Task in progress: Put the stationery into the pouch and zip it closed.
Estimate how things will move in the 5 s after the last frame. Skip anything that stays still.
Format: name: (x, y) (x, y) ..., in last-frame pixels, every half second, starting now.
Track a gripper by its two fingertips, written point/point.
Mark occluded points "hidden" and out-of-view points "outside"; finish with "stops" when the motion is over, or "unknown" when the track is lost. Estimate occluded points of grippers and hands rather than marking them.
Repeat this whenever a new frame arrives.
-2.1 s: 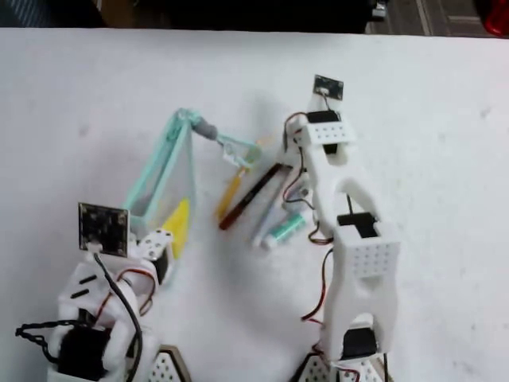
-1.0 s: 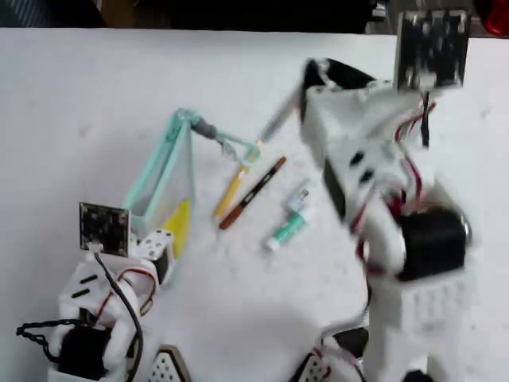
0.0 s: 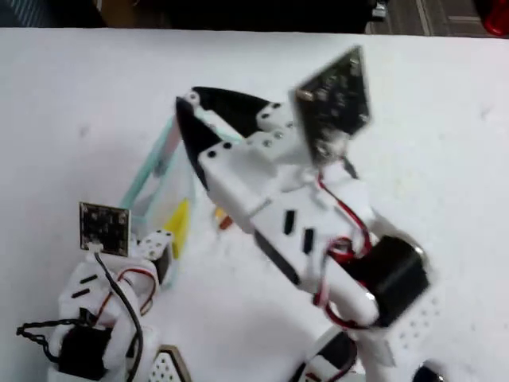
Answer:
black and brown marker: (253, 193) (253, 193) (253, 193) (253, 193) (253, 193) (254, 194) (254, 195) (272, 204) (272, 198) (273, 162) (262, 134)
right gripper: (178, 98)/(194, 88) (172, 106)/(217, 78) (261, 101)/(302, 90) (279, 127)/(312, 124) (274, 154)/(302, 155) (273, 159)/(299, 158) (271, 163)/(297, 162) (280, 168)/(291, 168) (279, 159)/(289, 159) (277, 116)/(289, 116) (267, 80)/(283, 78)

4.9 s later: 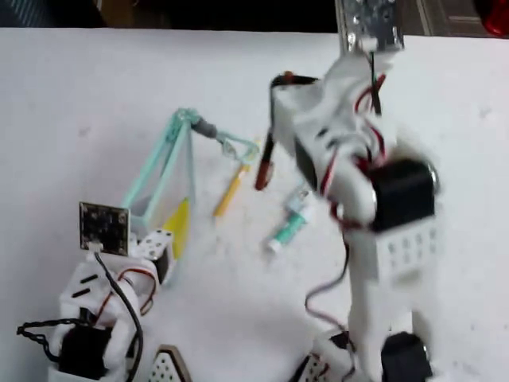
black and brown marker: (272, 134) (224, 118) (181, 110) (162, 136) hidden hidden hidden hidden hidden hidden hidden
right gripper: (277, 79)/(293, 77) (232, 69)/(251, 63) (190, 64)/(208, 55) (166, 88)/(193, 76) (182, 91)/(227, 72) (205, 111)/(243, 96) (228, 131)/(259, 121) (245, 147)/(272, 141) (242, 150)/(269, 145) (237, 154)/(261, 151) (243, 156)/(261, 154)

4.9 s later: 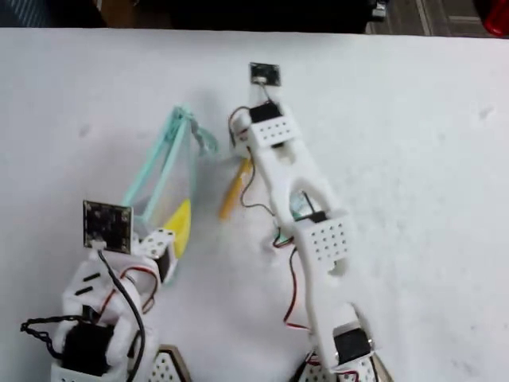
yellow pen: (239, 179) (242, 180) (243, 183) (243, 189) (244, 170) (261, 131) (259, 120) (276, 133) (261, 130) (208, 110) (156, 90)
left gripper: (189, 199)/(181, 197) (189, 199)/(181, 197) (189, 199)/(181, 197) (189, 199)/(181, 197) (189, 199)/(181, 197) (189, 199)/(181, 197) (189, 199)/(181, 197) (189, 199)/(181, 197) (191, 199)/(183, 197) (198, 202)/(190, 199) (205, 204)/(197, 200)
right gripper: (243, 156)/(262, 154) (244, 155)/(257, 154) (244, 156)/(255, 157) (243, 160)/(255, 161) (245, 135)/(257, 135) (263, 92)/(276, 91) (251, 72)/(272, 67) (271, 89)/(295, 82) (253, 90)/(276, 83) (196, 70)/(220, 62) (139, 49)/(163, 41)

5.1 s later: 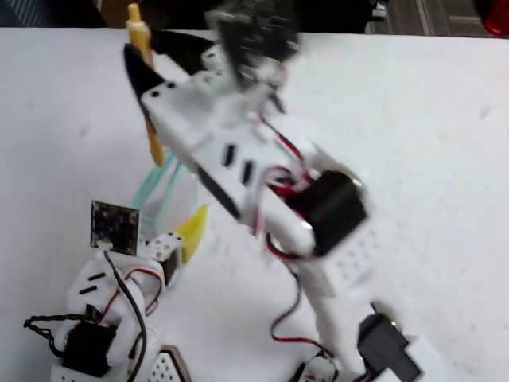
yellow pen: (146, 86) (161, 139) hidden hidden hidden hidden hidden hidden hidden hidden hidden
light blue eraser: hidden hidden hidden (301, 196) (301, 196) (300, 196) (300, 196) (299, 196) (305, 174) (311, 152) (216, 110)
green and white glue stick: hidden hidden hidden (290, 228) (290, 228) (290, 228) (291, 228) (291, 229) (295, 236) (300, 242) hidden
right gripper: (128, 45)/(151, 37) (148, 108)/(169, 99) (171, 132)/(209, 120) (273, 109)/(317, 106) (290, 158)/(325, 156) (294, 172)/(325, 173) (295, 178)/(321, 181) (297, 185)/(317, 189) (301, 160)/(320, 164) (305, 135)/(323, 138) (198, 107)/(218, 90)

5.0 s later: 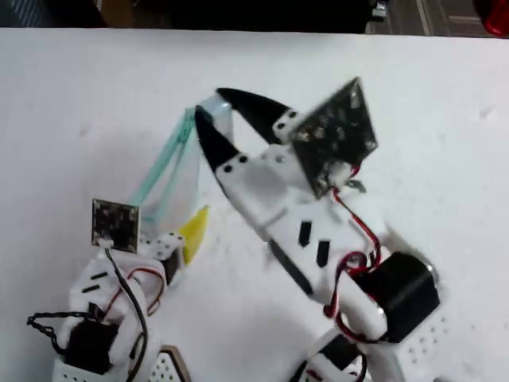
light blue eraser: (216, 110) (169, 115) (146, 129) (146, 135) hidden hidden hidden hidden hidden hidden hidden
green and white glue stick: hidden hidden hidden hidden hidden (300, 242) (300, 242) (299, 248) (296, 251) (291, 234) (277, 171)
right gripper: (198, 107)/(218, 90) (150, 112)/(168, 94) (130, 127)/(148, 111) (136, 136)/(158, 118) (176, 150)/(213, 116) (275, 128)/(322, 116) (306, 187)/(345, 191) (301, 220)/(330, 225) (292, 233)/(314, 236) (283, 214)/(303, 216) (268, 148)/(289, 145)

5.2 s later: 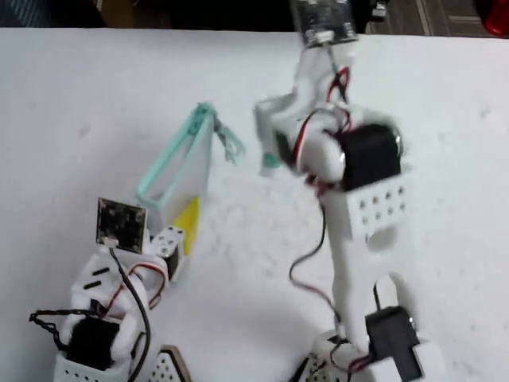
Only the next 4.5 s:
teal mesh zipper pouch: (178, 180) (178, 180) (179, 180) (181, 181) (182, 181) (182, 181) (181, 182) (183, 178) (206, 154) (224, 148)
green and white glue stick: (271, 146) (212, 105) (186, 109) (185, 134) hidden hidden hidden hidden hidden hidden
left gripper: (198, 196)/(190, 193) (199, 196)/(191, 193) (203, 198)/(195, 194) (209, 201)/(201, 197) (210, 201)/(201, 197) (210, 201)/(201, 197) (209, 202)/(201, 198) (209, 207)/(196, 200) (219, 224)/(180, 208) (196, 208)/(143, 201)
right gripper: (262, 121)/(283, 117) (193, 78)/(227, 68) (166, 86)/(200, 72) (167, 112)/(198, 101) (173, 118)/(204, 112) (178, 124)/(211, 123) (174, 138)/(205, 137) (181, 147)/(198, 145) (210, 122)/(220, 120) (216, 133)/(221, 127)

